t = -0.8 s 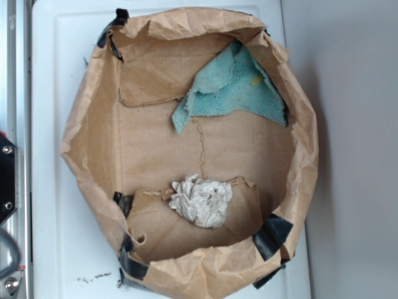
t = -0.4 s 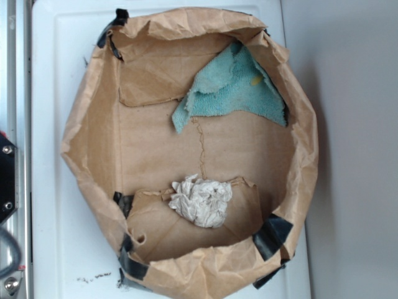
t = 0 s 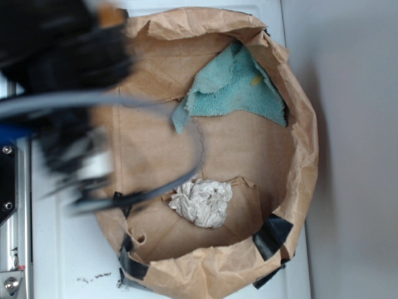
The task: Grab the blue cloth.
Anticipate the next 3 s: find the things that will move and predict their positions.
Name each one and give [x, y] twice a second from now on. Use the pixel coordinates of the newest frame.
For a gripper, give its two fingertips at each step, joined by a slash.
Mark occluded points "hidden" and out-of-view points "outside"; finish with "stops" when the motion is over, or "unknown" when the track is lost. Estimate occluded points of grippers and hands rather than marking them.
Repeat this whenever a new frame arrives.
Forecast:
blue cloth: [233, 89] [233, 89] [233, 89] [234, 90] [237, 98] [236, 112] [234, 126]
robot's right gripper: [84, 86]/[91, 180] [130, 70]/[138, 158] [196, 80]/[202, 150] [229, 101]/[236, 154] [242, 119]/[248, 154] [251, 128]/[254, 144] [241, 133]/[242, 149]

